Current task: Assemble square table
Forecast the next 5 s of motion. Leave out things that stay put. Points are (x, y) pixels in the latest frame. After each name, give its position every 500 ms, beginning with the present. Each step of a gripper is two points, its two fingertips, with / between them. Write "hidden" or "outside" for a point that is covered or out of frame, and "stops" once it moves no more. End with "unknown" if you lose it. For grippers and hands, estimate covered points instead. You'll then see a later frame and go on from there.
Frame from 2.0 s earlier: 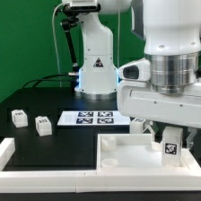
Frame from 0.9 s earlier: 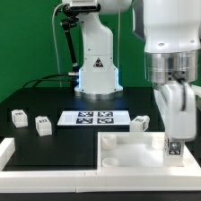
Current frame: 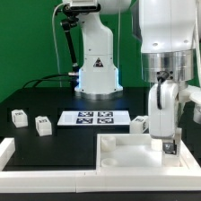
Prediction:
gripper: (172, 141)/(171, 147) (183, 122)/(182, 133) (184, 114)/(183, 124) (177, 115)/(180, 124) (162, 109)/(174, 117) (156, 111)/(179, 116) (132, 110)/(158, 112) (128, 113)/(157, 114) (114, 116)/(137, 119) (114, 114)/(137, 118) (117, 118)/(140, 123)

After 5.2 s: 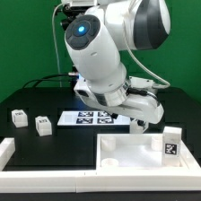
white table leg: (139, 125) (139, 125) (139, 125) (139, 125) (139, 125) (139, 125) (139, 125) (138, 121) (136, 118) (133, 107) (126, 94)
gripper: (118, 118)/(140, 124) (130, 122)/(152, 125) (129, 122)/(151, 126) (129, 127)/(149, 128) (128, 127)/(149, 129) (123, 126)/(143, 129) (130, 126)/(147, 129) (133, 127)/(142, 128) (133, 126)/(141, 127) (124, 94)/(134, 93) (117, 97)/(128, 96)

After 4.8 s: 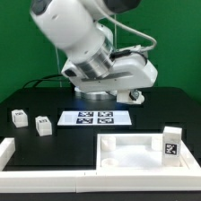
white table leg: (129, 96) (121, 90) (113, 93) (110, 104) (109, 117) (108, 131) (109, 138) (109, 141) (107, 143) (106, 143) (105, 143)
gripper: (123, 98)/(133, 98) (114, 89)/(127, 87) (102, 90)/(117, 89) (114, 87)/(130, 86) (96, 111)/(113, 111) (101, 125)/(117, 125) (102, 132)/(119, 132) (103, 134)/(119, 135) (93, 134)/(128, 135) (93, 134)/(129, 135) (75, 134)/(111, 134)

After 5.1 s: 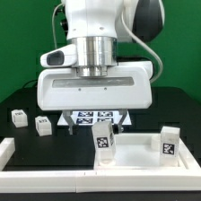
white table leg: (104, 143) (104, 143) (111, 144) (110, 144) (110, 145) stops
gripper: (78, 134)/(113, 134) (89, 133)/(125, 132) (101, 132)/(116, 133) (97, 133)/(109, 136) (101, 132)/(103, 137) (104, 130)/(113, 139) (98, 132)/(125, 137) (94, 135)/(124, 135) (101, 135)/(115, 136) (102, 134)/(107, 139) (104, 134)/(104, 139)

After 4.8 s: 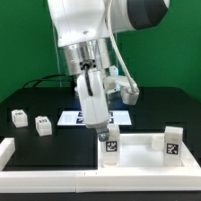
gripper: (104, 134)/(104, 139) (102, 132)/(115, 140) (97, 134)/(126, 139) (100, 136)/(121, 138) (104, 136)/(117, 139) (107, 136)/(111, 141) (109, 136)/(112, 142) (102, 134)/(122, 142) (98, 139)/(131, 141) (104, 140)/(125, 141) (106, 139)/(119, 142)

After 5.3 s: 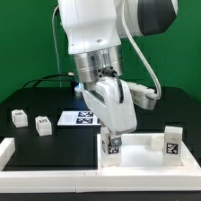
gripper: (110, 139)/(115, 144) (112, 138)/(116, 146) (102, 137)/(128, 144) (91, 142)/(126, 141) (94, 143)/(116, 141) (98, 141)/(113, 142) (103, 140)/(110, 145) (112, 140)/(110, 146) (111, 138)/(117, 147) (105, 139)/(128, 146) (97, 141)/(132, 143)

